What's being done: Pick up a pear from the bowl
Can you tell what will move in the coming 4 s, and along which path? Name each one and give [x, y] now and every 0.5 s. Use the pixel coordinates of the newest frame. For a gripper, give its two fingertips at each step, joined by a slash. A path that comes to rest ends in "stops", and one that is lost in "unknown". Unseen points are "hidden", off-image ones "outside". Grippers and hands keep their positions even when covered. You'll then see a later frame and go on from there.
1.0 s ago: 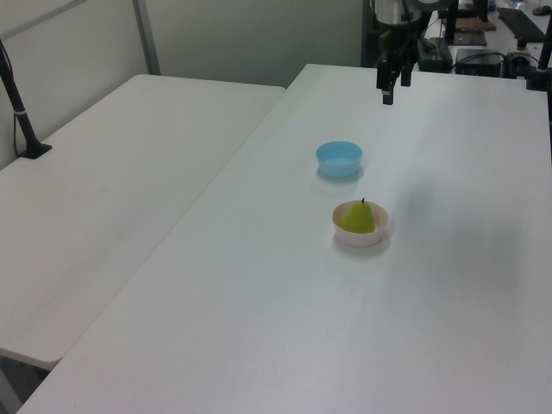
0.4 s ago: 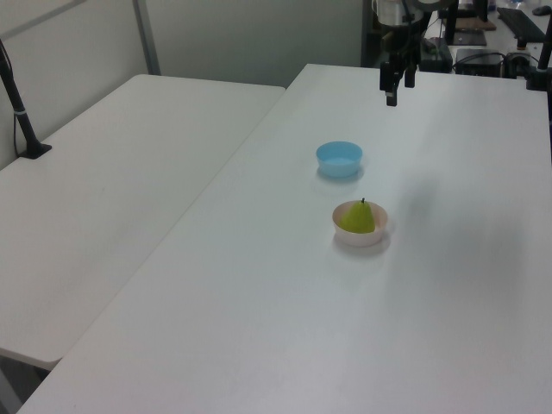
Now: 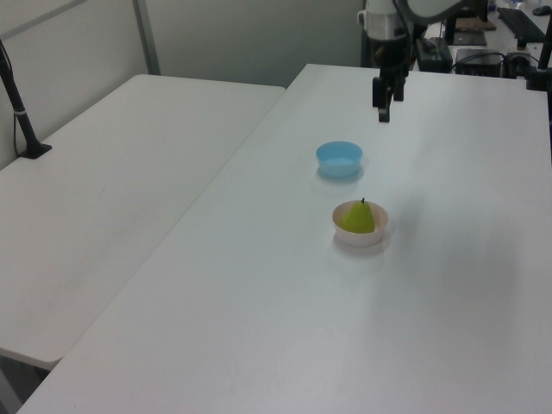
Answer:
green pear: [358, 219] [358, 219] [358, 219] [358, 219] [358, 217] [367, 176] [387, 154] [392, 164] [392, 173]
gripper: [398, 103]/[385, 122] [377, 160]/[372, 185] [363, 198]/[361, 226] [359, 212]/[358, 235] [358, 213]/[357, 231] [363, 173]/[361, 189] [391, 143]/[389, 156] [392, 163]/[391, 177] [386, 151]/[385, 171]

